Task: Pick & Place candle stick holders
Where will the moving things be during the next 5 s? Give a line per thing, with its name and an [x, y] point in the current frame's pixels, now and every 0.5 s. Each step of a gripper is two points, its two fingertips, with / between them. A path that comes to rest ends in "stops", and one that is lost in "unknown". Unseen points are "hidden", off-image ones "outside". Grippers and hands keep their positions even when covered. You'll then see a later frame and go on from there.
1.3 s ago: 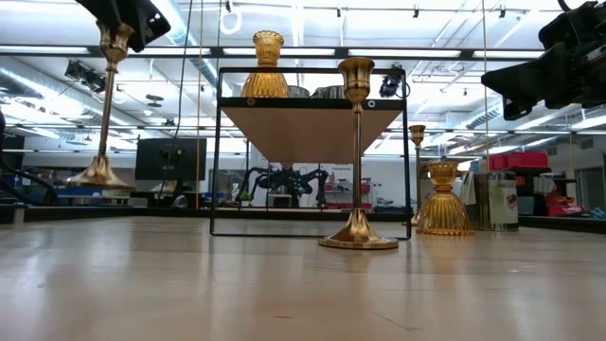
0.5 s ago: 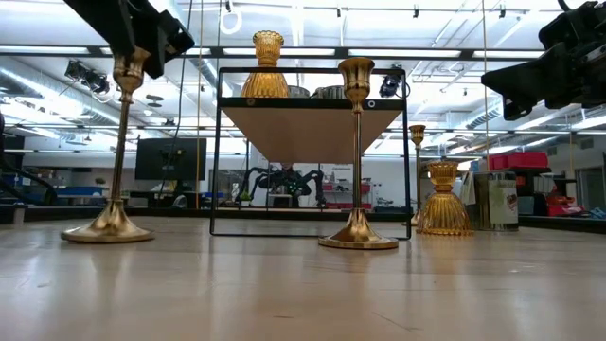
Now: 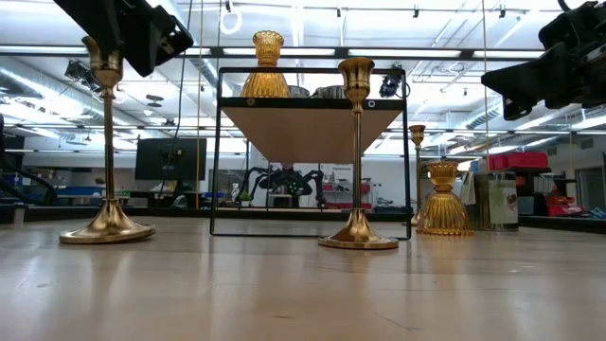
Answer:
tall brass candlestick holder: [108, 143] [111, 144] [114, 145] [117, 146] [117, 146] [117, 139] [116, 128] [129, 76] [160, 27] [193, 21] [211, 35]
robot's left gripper: [149, 71]/[116, 47] [143, 82]/[61, 31] [135, 87]/[52, 47] [147, 106]/[84, 79] [159, 111]/[107, 80] [148, 104]/[121, 89] [141, 101]/[122, 89] [153, 36]/[138, 22] outside outside [216, 15]/[219, 11]

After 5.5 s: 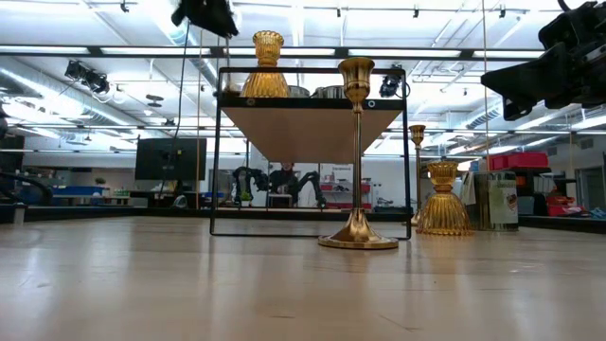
tall brass candlestick holder: [227, 55] [253, 58] [281, 68] hidden hidden hidden hidden hidden hidden hidden hidden
robot's left gripper: [233, 36]/[238, 33] [258, 43]/[263, 40] [289, 50]/[293, 47] [306, 78]/[310, 75] [315, 91]/[320, 88] [323, 89]/[327, 86] [320, 93]/[324, 90] [318, 96]/[322, 92] [319, 101]/[323, 98] [317, 106]/[322, 103] [318, 111]/[321, 108]

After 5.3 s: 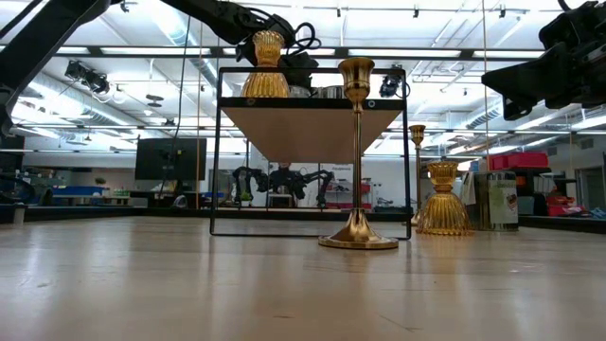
robot's left gripper: [317, 111]/[320, 109] [315, 112]/[321, 109] [312, 114]/[324, 107] [313, 114]/[327, 105] [309, 110]/[324, 102] [300, 100]/[316, 92] [295, 75]/[310, 65] [301, 49]/[313, 34] [320, 25]/[328, 2] outside outside

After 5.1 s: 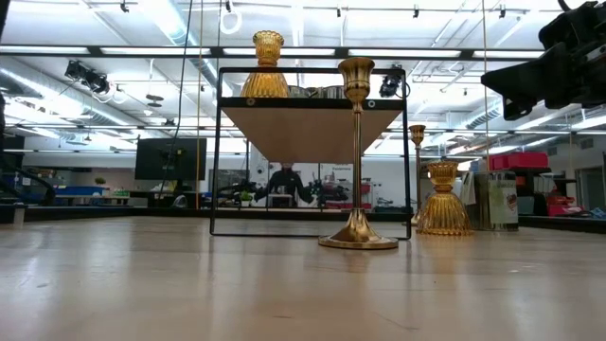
robot's left gripper: outside outside outside outside [355, 26]/outside [350, 97]/[422, 76] [317, 138]/[374, 135] [338, 159]/[394, 152] [347, 162]/[395, 154] [350, 159]/[385, 153] [355, 157]/[379, 153]

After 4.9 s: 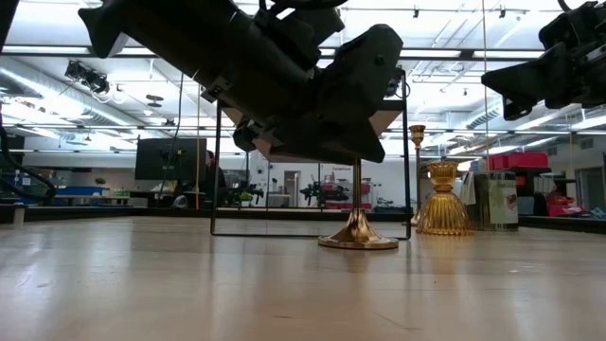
tall brass candlestick holder: [358, 153] [358, 153] [358, 153] [358, 153] [375, 127] [431, 27] hidden hidden hidden hidden hidden
robot's left gripper: [354, 157]/[380, 153] [358, 156]/[375, 153] [361, 155]/[372, 153] [364, 154]/[368, 153] [377, 130]/[381, 129] outside outside outside outside outside outside

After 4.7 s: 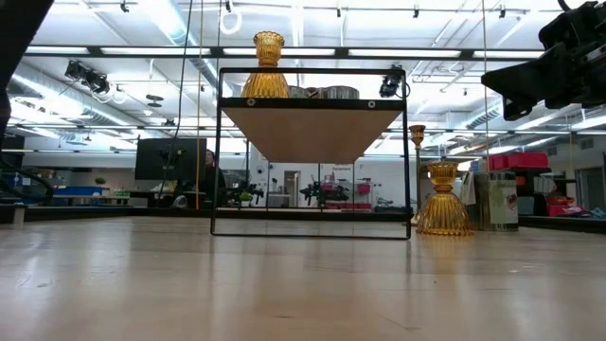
tall brass candlestick holder: hidden hidden hidden hidden hidden [308, 6] [295, 23] [273, 51] [252, 80] hidden hidden
robot's left gripper: outside outside outside outside outside outside [304, 7]/[305, 6] [288, 32]/[288, 32] [280, 68]/[281, 68] [276, 90]/[277, 89] [275, 103]/[276, 103]

